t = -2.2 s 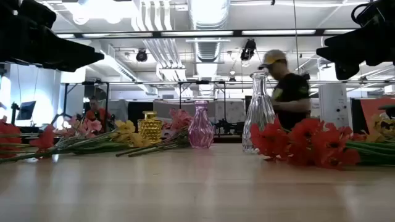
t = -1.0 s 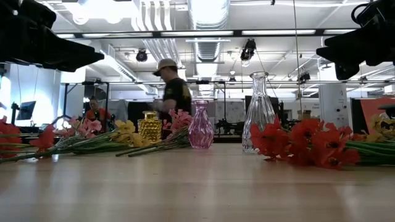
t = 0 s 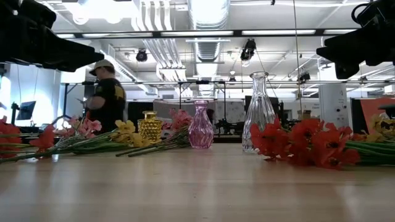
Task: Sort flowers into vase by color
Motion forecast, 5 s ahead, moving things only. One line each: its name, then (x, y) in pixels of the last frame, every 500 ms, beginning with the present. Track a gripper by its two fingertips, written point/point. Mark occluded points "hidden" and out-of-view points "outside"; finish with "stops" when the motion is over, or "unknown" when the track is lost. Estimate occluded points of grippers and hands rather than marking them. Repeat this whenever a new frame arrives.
red flower bouquet: (333, 146) (333, 146) (333, 146) (333, 146) (333, 146) (333, 146) (333, 146) (333, 146) (333, 146) (332, 128) (329, 107)
robot's left gripper: (103, 56)/(94, 52) (103, 56)/(94, 52) (103, 53)/(95, 33) (103, 55)/(99, 34) (104, 49)/(99, 28) (108, 23)/(101, 6) (116, 31)/(116, 26) (124, 38)/(125, 36) (123, 42)/(127, 40) (125, 46)/(128, 44) (126, 48)/(130, 46)
robot's right gripper: (325, 57)/(319, 63) (325, 53)/(319, 61) (324, 49)/(318, 59) (317, 48)/(314, 57) (309, 34)/(306, 44) (284, 32)/(284, 39) (301, 47)/(301, 51) (336, 90)/(329, 94) (376, 138)/(353, 134) (390, 173)/(363, 160) (383, 174)/(375, 170)

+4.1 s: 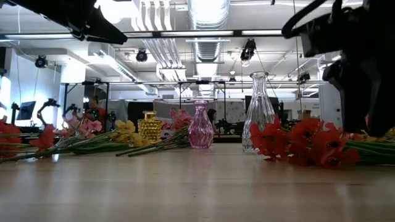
red flower bouquet: (333, 146) (331, 124) (329, 102) (322, 79) (294, 50) (266, 21) (250, 4) (253, 7) (256, 9) (252, 14) (249, 18)
robot's right gripper: (381, 149)/(356, 142) (392, 177)/(366, 164) (379, 170)/(376, 168) (346, 70)/(345, 70) outside outside outside outside (249, 0)/(249, 1) (243, 14)/(243, 14) (242, 17)/(242, 17)

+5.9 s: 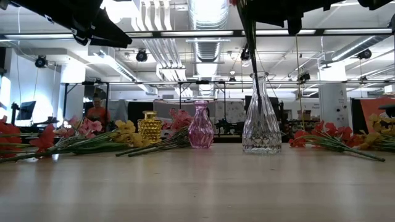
red flower bouquet: (249, 28) (250, 45) (252, 50) stops
yellow flower bouquet: (93, 144) (93, 144) (93, 144) (93, 144) (93, 144) (93, 144) (93, 144) (93, 144) (92, 144) (92, 139) (97, 124)
robot's left gripper: (127, 45)/(131, 42) (127, 45)/(131, 42) (130, 44)/(133, 37) (133, 61)/(139, 50) (110, 88)/(117, 86) (110, 107)/(119, 110) (101, 119)/(111, 123) (100, 131)/(110, 138) (99, 140)/(108, 145) (102, 142)/(103, 143) (110, 121)/(110, 121)
robot's right gripper: (241, 18)/(244, 22) (248, 22)/(254, 31) (267, 18)/(271, 30) (284, 47)/(287, 56) (292, 60)/(294, 72) (291, 69)/(294, 80) (286, 45)/(287, 61) (287, 34)/(287, 49) stops

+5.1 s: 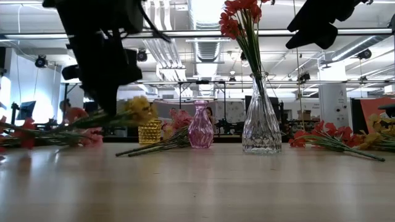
yellow flower bouquet: (98, 121) (126, 72) (150, 32) (162, 26) (174, 20) (190, 29) (193, 39) (196, 50) (197, 55) (200, 64) (205, 81)
robot's left gripper: (113, 112)/(113, 112) (132, 53)/(132, 53) (156, 19)/(156, 19) outside (170, 3)/(170, 3) (186, 20)/(186, 20) (189, 29)/(189, 29) (193, 37)/(193, 37) (195, 42)/(195, 42) (196, 47)/(196, 47) (195, 54)/(200, 51)
robot's right gripper: (289, 37)/(288, 51) (289, 38)/(288, 52) (290, 43)/(289, 55) (289, 45)/(288, 56) stops

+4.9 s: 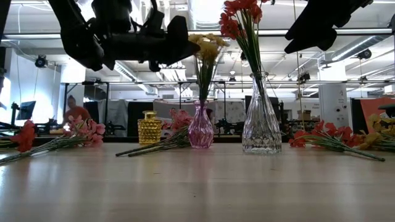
robot's left gripper: (195, 51)/(199, 48) (194, 59)/(203, 53) (183, 54)/(191, 49) (150, 71)/(157, 62) (133, 93)/(140, 88) (132, 107)/(139, 102) (124, 108)/(131, 104) (69, 120)/(83, 120) (53, 130)/(69, 132) (57, 130)/(73, 132) (55, 144)/(71, 148)
robot's right gripper: (286, 45)/(286, 56) (286, 45)/(286, 56) (287, 46)/(288, 57) (301, 62)/(305, 72) (317, 73)/(326, 83) (392, 104)/outside outside outside outside stops

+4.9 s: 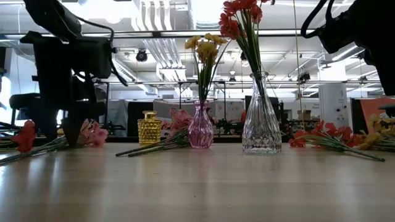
pink flower bouquet: (61, 143) (67, 142) (75, 142) (94, 109) (125, 60) (145, 26) (152, 28) (157, 38) (159, 46) (156, 51) (152, 55)
red flower bouquet: (16, 139) (16, 139) (12, 139) (11, 132) (14, 138) stops
robot's left gripper: (55, 142)/(71, 146) (71, 142)/(78, 144) (75, 144)/(75, 145) (99, 105)/(99, 105) (134, 51)/(134, 51) (150, 10)/(150, 10) (153, 27)/(153, 27) (157, 35)/(157, 35) (160, 43)/(160, 43) (153, 50)/(153, 50) (151, 55)/(151, 55)
robot's right gripper: (394, 93)/outside (394, 93)/outside (394, 93)/outside (393, 93)/outside (374, 94)/(376, 99) (365, 94)/(367, 99) (358, 94)/(360, 99) (355, 94)/(357, 99) stops

